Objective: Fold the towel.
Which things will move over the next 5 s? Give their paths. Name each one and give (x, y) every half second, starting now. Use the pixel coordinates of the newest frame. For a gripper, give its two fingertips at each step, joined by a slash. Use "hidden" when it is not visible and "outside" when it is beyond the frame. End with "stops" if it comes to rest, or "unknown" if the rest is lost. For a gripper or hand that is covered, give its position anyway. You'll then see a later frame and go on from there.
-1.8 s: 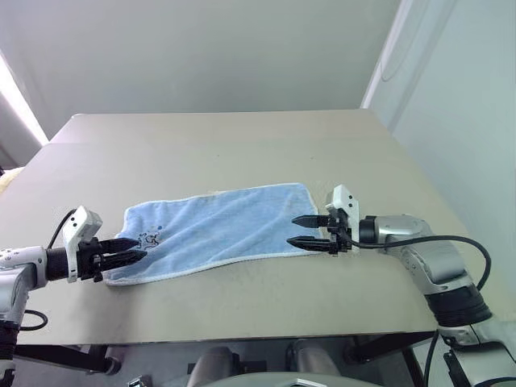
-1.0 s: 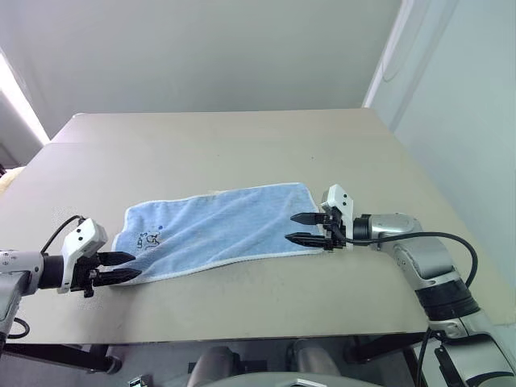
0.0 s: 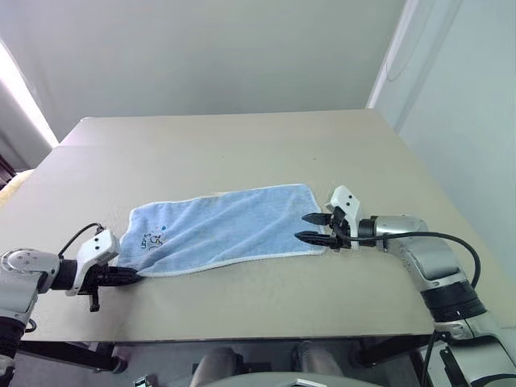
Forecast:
light blue towel: (223, 229) (223, 228) (223, 228) (222, 229) (226, 210) (240, 167) (250, 141) (246, 197) (241, 233) (240, 238) (244, 230)
left gripper: (139, 272)/(142, 277) (140, 270)/(143, 274) (140, 267)/(144, 272) (140, 266)/(144, 271) (142, 235)/(145, 239) (147, 160)/(150, 162) (151, 117)/(153, 117) (143, 198)/(146, 200) (128, 247)/(131, 250) (151, 222)/(154, 223) (163, 208)/(167, 210)
right gripper: (302, 218)/(294, 235) (313, 229)/(306, 246) (318, 239)/(314, 256) (314, 243)/(311, 256) (320, 220)/(317, 226) (340, 159)/(337, 163) (354, 131)/(352, 133) (354, 219)/(351, 222) (357, 269)/(355, 274) (346, 235)/(343, 239) (337, 219)/(334, 222)

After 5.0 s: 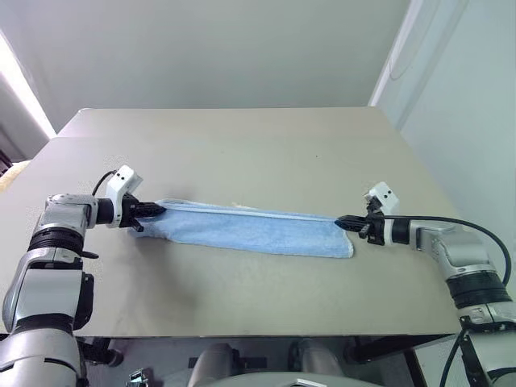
light blue towel: (244, 230) (243, 229) (242, 228) (241, 228) (240, 227) (239, 226) (239, 227) (268, 231) (315, 237) (291, 238) (284, 239)
left gripper: (163, 208)/(167, 210) (176, 205)/(182, 212) (190, 201)/(197, 214) (202, 198)/(211, 212) (205, 195)/(214, 209) (207, 192)/(217, 206) (208, 192)/(217, 206) (207, 190)/(216, 205) (205, 188)/(214, 202) (204, 186)/(214, 200) (205, 191)/(214, 205)
right gripper: (337, 219)/(334, 222) (347, 234)/(343, 230) (356, 250)/(352, 239) (352, 255)/(347, 241) (345, 248)/(337, 232) (339, 244)/(331, 225) (339, 248)/(331, 235) (371, 243)/(365, 236) (426, 234)/(422, 231) (337, 244)/(333, 245) (308, 241)/(300, 255)

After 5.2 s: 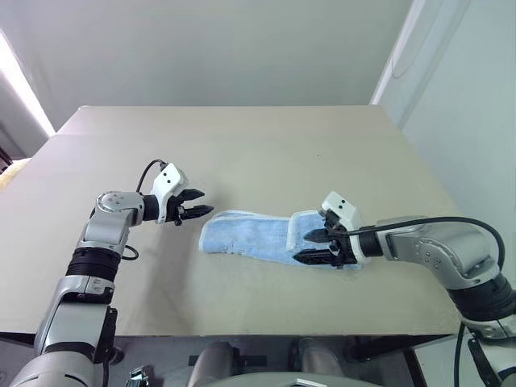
light blue towel: (284, 239) (281, 239) (285, 239) (289, 240) (289, 239) (227, 231) (256, 234) (257, 233) (257, 234) stops
left gripper: (205, 193)/(214, 208) (195, 211)/(206, 219) (214, 231)/(222, 229) (223, 230)/(227, 228) (225, 225)/(227, 224) (159, 213)/(162, 212) (243, 209)/(246, 208) (253, 205)/(258, 211) (246, 193)/(254, 208) (239, 182)/(249, 206) (248, 223)/(256, 255)
right gripper: (303, 237)/(292, 256) (317, 209)/(301, 229) (316, 201)/(298, 218) (321, 203)/(301, 219) (326, 198)/(305, 213) (325, 194)/(306, 210) (323, 193)/(304, 210) (322, 189)/(303, 205) (318, 181)/(299, 199) (314, 173)/(295, 193) (268, 224)/(251, 246)

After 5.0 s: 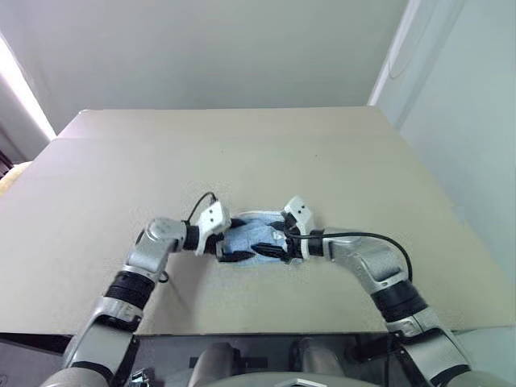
light blue towel: (258, 238) (259, 238) (259, 237) (261, 236) (261, 235) (262, 232) (281, 228) (299, 225) (315, 222) (314, 223) (312, 225)
left gripper: (248, 223)/(256, 255) (237, 219)/(244, 249) (223, 211)/(227, 239) (216, 206)/(220, 233) (218, 205)/(223, 232) (219, 203)/(226, 230) stops
right gripper: (268, 224)/(251, 246) (267, 224)/(254, 253) (265, 224)/(260, 260) (259, 240)/(259, 274) (263, 243)/(262, 261) (265, 243)/(263, 248) (283, 238)/(280, 244) (302, 233)/(296, 241) (314, 226)/(310, 239) (310, 171)/(298, 190) (296, 201)/(282, 219)

